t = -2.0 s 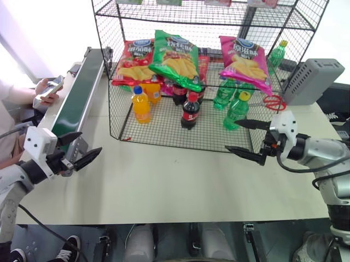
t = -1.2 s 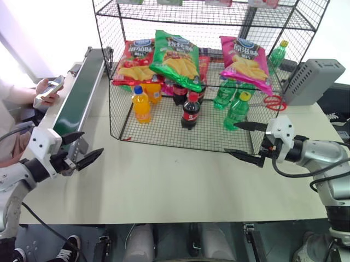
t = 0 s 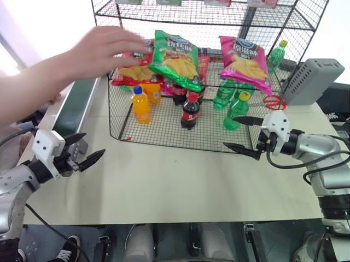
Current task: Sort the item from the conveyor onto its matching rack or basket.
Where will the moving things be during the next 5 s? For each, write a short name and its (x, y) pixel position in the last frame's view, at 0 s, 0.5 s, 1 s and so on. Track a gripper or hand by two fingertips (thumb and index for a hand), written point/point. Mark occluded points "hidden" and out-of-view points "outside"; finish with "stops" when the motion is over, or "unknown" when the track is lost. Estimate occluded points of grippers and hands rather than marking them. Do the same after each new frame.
pink chip bag: (245, 63) (245, 63) (221, 68) (129, 59) (54, 33) (81, 39) (90, 54) (92, 60) (87, 71) (74, 87) (66, 106)
left gripper: (87, 133)/(106, 149) (87, 133)/(106, 149) (88, 134)/(107, 150) (89, 135)/(107, 151) (90, 134)/(108, 151) (91, 135)/(109, 152) (92, 137)/(109, 154) (91, 135)/(109, 152) (89, 140)/(106, 158) (75, 146)/(94, 166) (38, 145)/(60, 170)
right gripper: (232, 118)/(223, 143) (232, 119)/(223, 143) (232, 120)/(223, 144) (232, 120)/(223, 145) (231, 121)/(222, 145) (229, 122)/(220, 146) (227, 122)/(219, 147) (223, 122)/(215, 146) (214, 123)/(207, 148) (197, 128)/(192, 153) (179, 132)/(175, 158)
hand on the right: (130, 45)/(144, 38) (195, 53)/(211, 48) (212, 50)/(221, 48) (192, 46)/(200, 51) outside (83, 37)/(90, 38) (101, 49)/(110, 48) (103, 45)/(111, 45) (75, 75)/(86, 76) (17, 134)/(30, 135) (18, 139)/(31, 134)

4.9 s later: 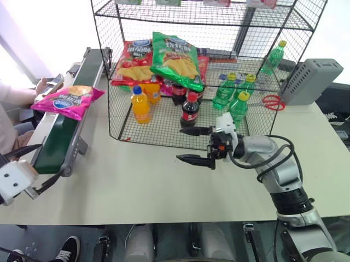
pink chip bag: (68, 102) (56, 126) (54, 135) (52, 144) (75, 137) (103, 137) (131, 136) (138, 135) (176, 96) (244, 46) (248, 63)
left gripper: (43, 145)/(65, 170) (18, 145)/(39, 171) (21, 148)/(41, 167) (23, 150)/(43, 163) (54, 142)/(62, 147) (83, 136)/(90, 140) (111, 130)/(117, 133) (110, 130)/(116, 134) (113, 125)/(118, 133) (126, 116)/(132, 130) (131, 114)/(141, 131)
right gripper: (179, 130)/(176, 156) (176, 139)/(174, 166) (177, 138)/(175, 165) (179, 136)/(176, 163) (179, 139)/(176, 166) (179, 143)/(176, 170) (178, 147)/(176, 174) (175, 152)/(173, 164) (194, 127)/(192, 131) (245, 81)/(241, 84) (267, 74)/(264, 77)
hand on the right: (19, 138)/(32, 133) (15, 143)/(27, 140) (16, 141)/(28, 137) (16, 139)/(30, 134) (17, 139)/(29, 135) (17, 140)/(27, 137) (17, 140)/(26, 139) (17, 141)/(27, 137) (16, 140)/(27, 135) stops

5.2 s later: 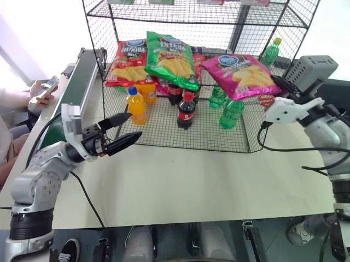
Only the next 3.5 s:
pink chip bag: (242, 75) (236, 69) (230, 64) (231, 66) (229, 67) (226, 66) (228, 65) (229, 65)
left gripper: (132, 114)/(143, 132) (134, 118)/(145, 136) (136, 122)/(147, 139) (137, 124)/(148, 141) (139, 124)/(150, 142) (135, 124)/(147, 142) (127, 124)/(140, 141) (120, 124)/(134, 141)
right gripper: (271, 75)/(269, 77) (269, 65)/(259, 77) (269, 57)/(249, 81) (262, 58)/(245, 85) (251, 65)/(237, 84) (238, 78)/(233, 87) (242, 86)/(235, 99) (247, 93)/(236, 110)

